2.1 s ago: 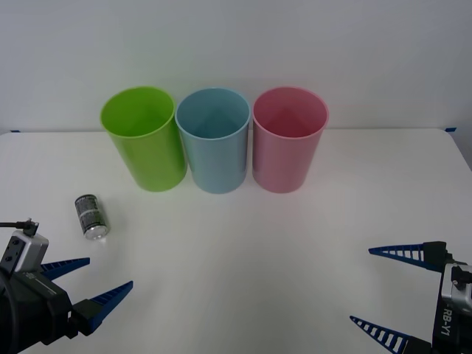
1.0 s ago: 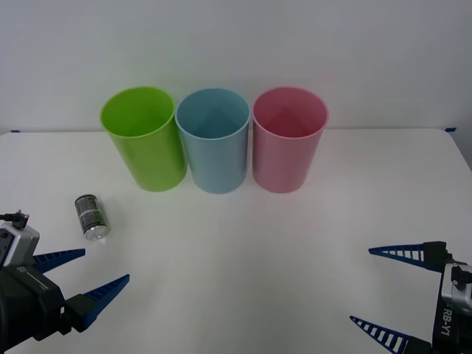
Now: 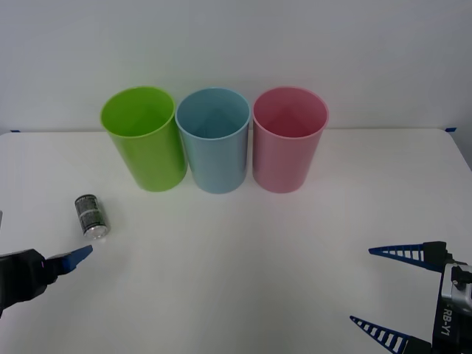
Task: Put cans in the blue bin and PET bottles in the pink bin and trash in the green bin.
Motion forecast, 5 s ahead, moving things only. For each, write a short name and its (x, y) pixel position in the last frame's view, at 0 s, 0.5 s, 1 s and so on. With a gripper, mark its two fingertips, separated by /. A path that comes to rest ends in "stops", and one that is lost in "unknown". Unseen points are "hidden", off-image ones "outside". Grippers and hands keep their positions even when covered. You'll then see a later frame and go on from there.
robot's left gripper: (88, 252)/(41, 260) (86, 236)/(39, 252) (86, 210)/(42, 229) (91, 205)/(48, 225) (100, 204)/(58, 224) (103, 206)/(63, 228) (107, 210)/(69, 233) (110, 212)/(73, 234) (111, 212)/(76, 235) (115, 213)/(82, 233) (115, 212)/(85, 232)

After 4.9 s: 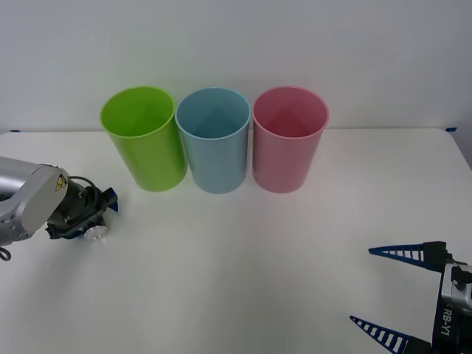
black and silver drink can: (91, 217) (92, 216) (93, 215) (95, 215) (102, 216) (106, 217) (108, 200) (116, 157) (135, 117) (154, 78) (174, 64)
robot's left gripper: (115, 211)/(84, 232) (107, 217)/(95, 224) (102, 219)/(98, 221) (102, 219)/(99, 219) (115, 219)/(112, 218) (117, 221)/(114, 220) (128, 208)/(126, 205) (133, 153)/(131, 151) (147, 72)/(144, 71) (176, 61)/(173, 61) (192, 69)/(189, 68)

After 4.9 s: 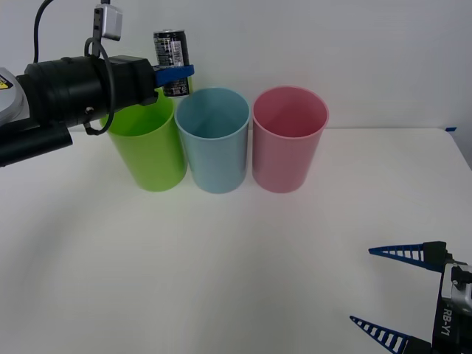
black and silver drink can: (173, 63) (185, 71) (197, 77) (201, 80) (212, 124) hidden hidden hidden hidden hidden hidden
robot's left gripper: (191, 67)/(188, 67) (200, 76)/(197, 76) (214, 80)/(211, 80) (216, 86)/(213, 85) (222, 84)/(201, 80) (228, 78)/(195, 72) (232, 57)/(198, 53) (206, 34)/(174, 29) (130, 85)/(104, 69) (100, 186)/(75, 161) (112, 233)/(83, 212)

